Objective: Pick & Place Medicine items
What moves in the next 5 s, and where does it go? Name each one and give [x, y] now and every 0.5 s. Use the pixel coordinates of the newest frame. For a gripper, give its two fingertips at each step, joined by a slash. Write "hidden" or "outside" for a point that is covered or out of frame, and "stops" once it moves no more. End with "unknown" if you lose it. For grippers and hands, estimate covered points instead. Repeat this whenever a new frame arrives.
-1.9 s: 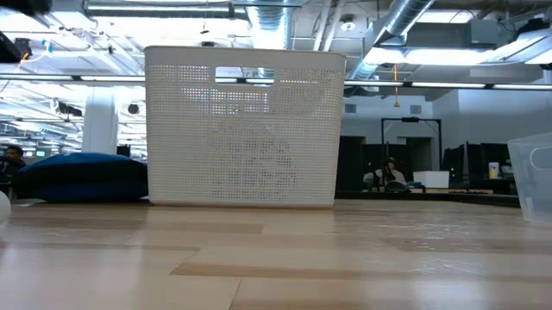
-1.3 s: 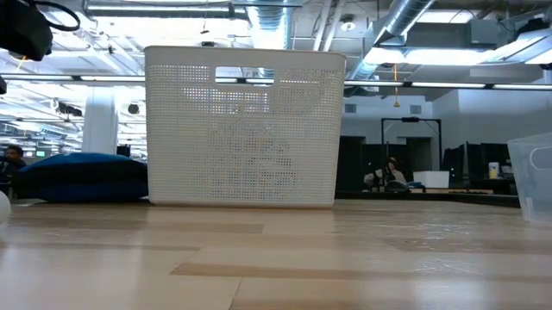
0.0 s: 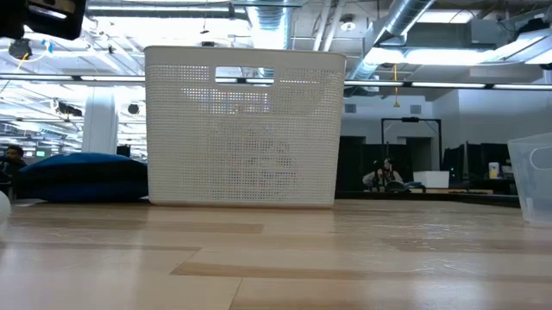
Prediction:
white medicine bottle: [2, 208] [2, 208] [2, 208] [3, 208] [4, 208] [11, 195] hidden hidden hidden hidden hidden

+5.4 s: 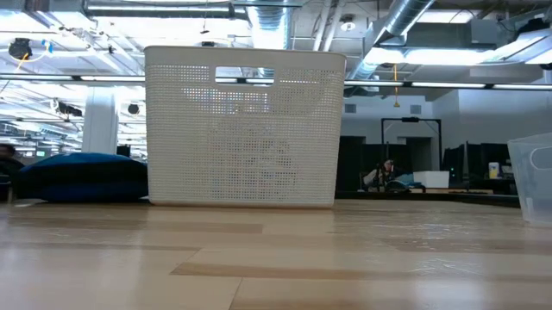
robot's left gripper: outside outside outside outside outside outside outside [30, 60]/[1, 36] outside outside outside

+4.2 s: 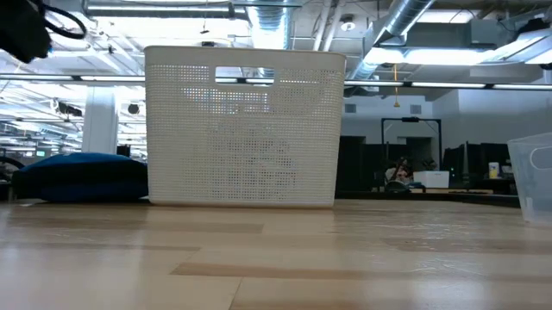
robot's left gripper: outside outside outside outside outside outside outside [119, 26]/[119, 26] [146, 85]/[146, 85] [142, 66]/[142, 66] [134, 77]/[134, 77]

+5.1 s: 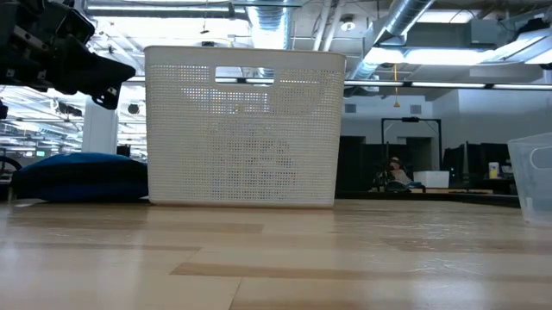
robot's left gripper: [134, 77]/[134, 77] [135, 94]/[135, 94] [138, 97]/[138, 97] stops
robot's right gripper: outside outside outside outside outside [460, 20]/[430, 43] [450, 58]/[427, 71] [466, 70]/[442, 82] [461, 61]/[439, 74] stops

